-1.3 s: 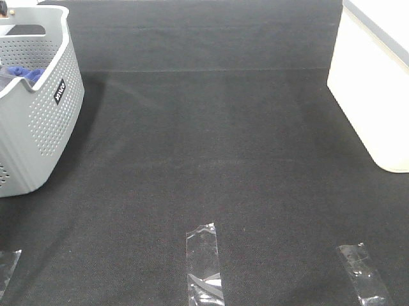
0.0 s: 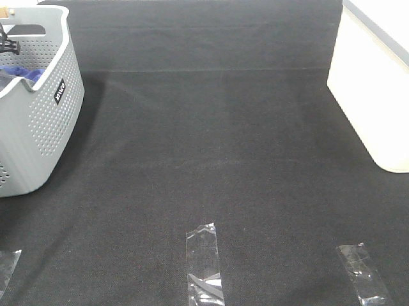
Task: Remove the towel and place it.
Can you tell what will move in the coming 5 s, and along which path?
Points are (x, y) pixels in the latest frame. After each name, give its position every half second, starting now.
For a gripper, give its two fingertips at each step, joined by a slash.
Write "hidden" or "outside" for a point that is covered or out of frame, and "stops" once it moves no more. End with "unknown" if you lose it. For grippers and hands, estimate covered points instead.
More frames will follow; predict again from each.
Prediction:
grey towel: (4, 83) (5, 79) (6, 67) (18, 50) (34, 36) (94, 40) (120, 45) (132, 49) (134, 52) stops
right gripper: outside outside outside outside outside (389, 148)/(391, 168) (327, 90)/(328, 109) (262, 70)/(263, 88) (212, 74)/(213, 90) (205, 73)/(207, 86) (199, 73)/(200, 82)

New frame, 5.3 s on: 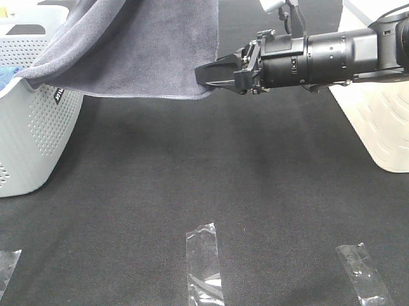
grey towel: (135, 52) (147, 47) (159, 42) (171, 38) (189, 55) (208, 72) (223, 84) (216, 67) (210, 51) (219, 51) (221, 52)

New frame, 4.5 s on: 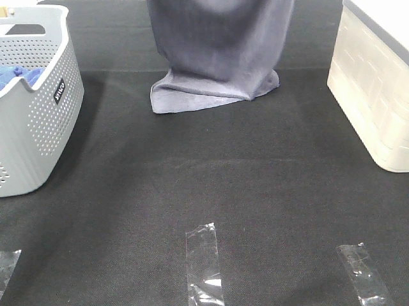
grey towel: (219, 51) (221, 52) (223, 61) (225, 78) (224, 131) (224, 187) (221, 216) (215, 222) (212, 224) stops
left gripper: outside (128, 13)/(133, 12) (124, 21)/(129, 20) (116, 37)/(121, 35) (113, 139)/(119, 138) (111, 249)/(117, 247) outside outside outside (89, 152)/(125, 153) (85, 106)/(118, 108)
right gripper: outside outside outside (321, 70)/(326, 71) (353, 147)/(357, 148) (387, 229)/(391, 230) outside outside outside (390, 168)/(408, 173) (353, 109)/(390, 110)

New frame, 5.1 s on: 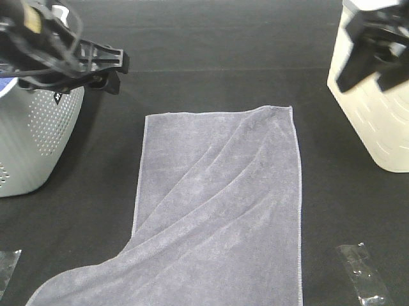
grey towel: (212, 224) (212, 224) (212, 224) (212, 224) (212, 224) (210, 222) (205, 216) (204, 215) (204, 215) (202, 212) (203, 198)
left gripper: (83, 91)/(116, 93) (106, 106)/(140, 106) (123, 119)/(156, 118) (132, 126)/(155, 127) (141, 123)/(152, 124) (142, 112)/(146, 112) (134, 98)/(138, 98) (133, 95)/(137, 95) (133, 95)/(137, 95) (132, 94)/(136, 94) (129, 63)/(133, 63)
right gripper: (341, 90)/(383, 89) (320, 92)/(353, 91) (307, 93)/(336, 92) (307, 93)/(336, 92) (307, 93)/(336, 92) (303, 86)/(331, 85) (278, 85)/(304, 85) (271, 104)/(291, 103) (272, 118)/(280, 117) (278, 105)/(282, 105) (288, 66)/(292, 66)

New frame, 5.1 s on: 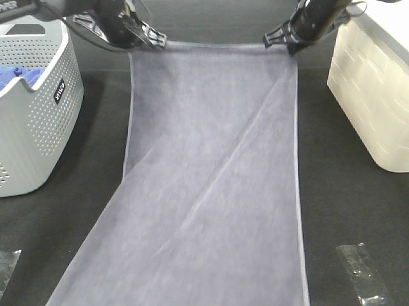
grey towel: (203, 193) (208, 177) (208, 195) (208, 199) stops
left gripper: (128, 51)/(132, 51) (139, 37)/(142, 37) (146, 74)/(149, 73) (143, 72)/(152, 68) (137, 43)/(149, 41) outside outside outside outside outside outside
right gripper: (291, 54)/(295, 53) (291, 25)/(295, 24) (282, 62)/(286, 62) (277, 57)/(283, 57) (276, 38)/(285, 38) outside outside outside outside outside outside

